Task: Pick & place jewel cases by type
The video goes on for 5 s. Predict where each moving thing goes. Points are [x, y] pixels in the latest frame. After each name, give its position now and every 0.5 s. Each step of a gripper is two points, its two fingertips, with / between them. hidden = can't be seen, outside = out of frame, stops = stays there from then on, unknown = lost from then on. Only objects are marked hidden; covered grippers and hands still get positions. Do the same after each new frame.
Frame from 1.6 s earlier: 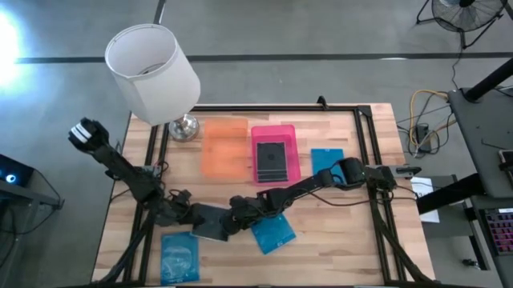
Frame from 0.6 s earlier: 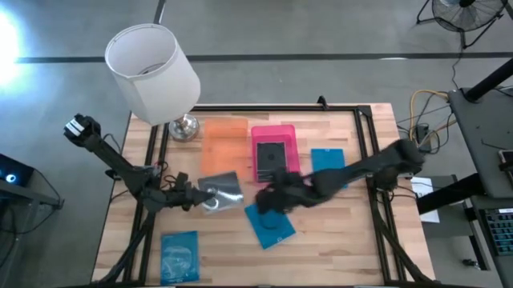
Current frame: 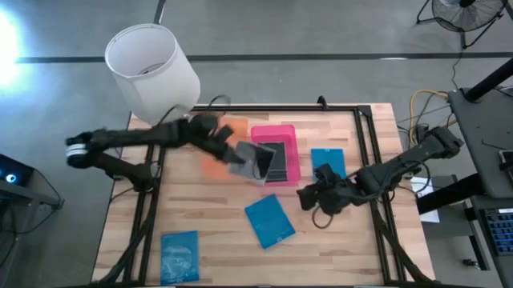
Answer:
black jewel case: [252, 162] [261, 156] [271, 150] [273, 146] [277, 151] stops
blue plastic case: [270, 221] [270, 221] [270, 221] [270, 221] [270, 221] [270, 221] [268, 224] [265, 229] [262, 221] [251, 187] [225, 148]
robot's left gripper: [243, 162]/[243, 162] [259, 151]/[259, 151] [267, 142]/[267, 142] [268, 135]/[269, 140] [263, 141]/[264, 148] [250, 193]/[252, 201] [241, 223]/[244, 227] [241, 237]/[244, 242] [247, 231]/[249, 236] [220, 214]/[219, 219] [184, 166]/[181, 172]
robot's right gripper: [297, 190]/[305, 186] [299, 190]/[307, 187] [298, 191]/[307, 189] [298, 192]/[307, 191] [300, 195]/[309, 194] [289, 214]/[296, 212] [275, 225]/[281, 222] [267, 229]/[274, 227] [260, 231]/[264, 229] [252, 185]/[252, 185] [220, 144]/[222, 144]

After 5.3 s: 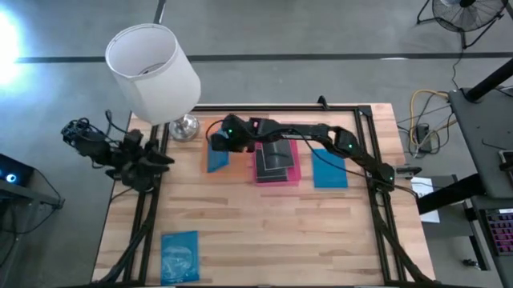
blue plastic case: [180, 258] [180, 258] [180, 258] [198, 244] [210, 235] [212, 232] [216, 227] [220, 223] [225, 168] [227, 145] [228, 149]
robot's left gripper: [179, 166]/[175, 172] [181, 195]/[180, 200] [168, 244]/[169, 250] [201, 230]/[202, 235] [185, 218]/[188, 225] [187, 233]/[190, 237] [193, 234]/[196, 237] [199, 232]/[201, 236] [197, 197]/[195, 202] [205, 186]/[203, 190] [210, 178]/[208, 182]
robot's right gripper: [217, 150]/[223, 150] [245, 196]/[254, 188] [249, 237]/[259, 230] [247, 234]/[257, 227] [221, 236]/[231, 235] [228, 237]/[240, 236] [203, 242]/[214, 239] [212, 230]/[215, 228] [225, 163]/[225, 163] [219, 148]/[226, 150] [293, 156]/[309, 152]

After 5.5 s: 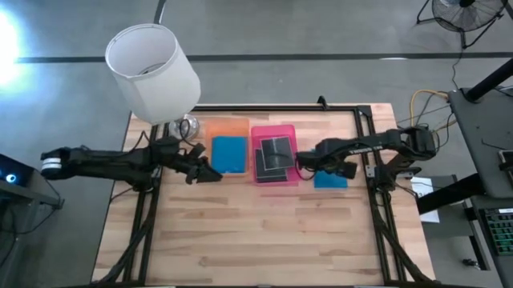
blue plastic case: [329, 168] [319, 195] [307, 206] [292, 223] [281, 243] [278, 243] [267, 242] [255, 242] [249, 241] stops
robot's left gripper: [221, 176]/[219, 178] [223, 174]/[221, 176] [223, 174]/[222, 176] [222, 177]/[221, 179] [215, 214]/[216, 216] [240, 242]/[245, 245] [252, 255]/[256, 257] [253, 252]/[255, 255] [233, 241]/[235, 244] [226, 232]/[233, 236] [242, 241]/[248, 244]
robot's right gripper: [325, 168]/[334, 171] [310, 204]/[316, 205] [328, 194]/[334, 195] [303, 219]/[308, 219] [297, 237]/[304, 234] [300, 247]/[309, 242] [281, 251]/[290, 248] [261, 248]/[270, 246] [259, 251]/[266, 248] [252, 249]/[262, 245] [254, 250]/[263, 245]

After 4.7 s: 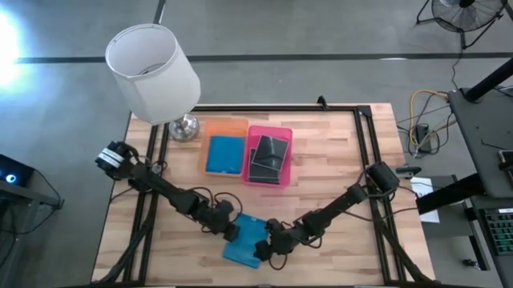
blue plastic case: [247, 240] [250, 238] [237, 208] [220, 163] [222, 143] [227, 146] [223, 150] stops
robot's left gripper: [228, 233]/[235, 237] [245, 241]/[251, 244] [238, 221]/[238, 221] [217, 163]/[217, 163] [217, 146]/[218, 145] [214, 144]/[217, 144] [201, 181]/[204, 183] [219, 170]/[217, 173] [204, 166]/[201, 170] [195, 162]/[192, 167] [200, 167]/[198, 173]
robot's right gripper: [252, 250]/[262, 245] [255, 250]/[263, 246] [264, 252]/[272, 246] [263, 246]/[270, 240] [261, 242]/[268, 237] [261, 242]/[268, 236] [265, 234]/[271, 228] [279, 182]/[282, 174] [310, 167]/[308, 159] [317, 167]/[316, 158] [316, 173]/[315, 164]

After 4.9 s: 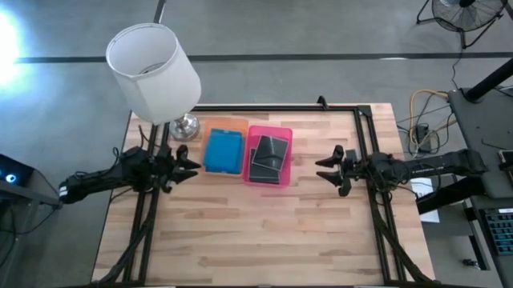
robot's left gripper: [200, 167]/[197, 172] [201, 168]/[199, 173] [200, 177]/[197, 182] [200, 180]/[197, 185] stops
robot's right gripper: [316, 172]/[315, 163] [314, 174]/[314, 166] [325, 173]/[323, 164] [334, 172]/[331, 163] [331, 175]/[328, 165] [329, 177]/[327, 166] [328, 178]/[326, 167] [328, 180]/[326, 169] [330, 185]/[326, 174] [331, 191]/[326, 180] [331, 191]/[326, 180]

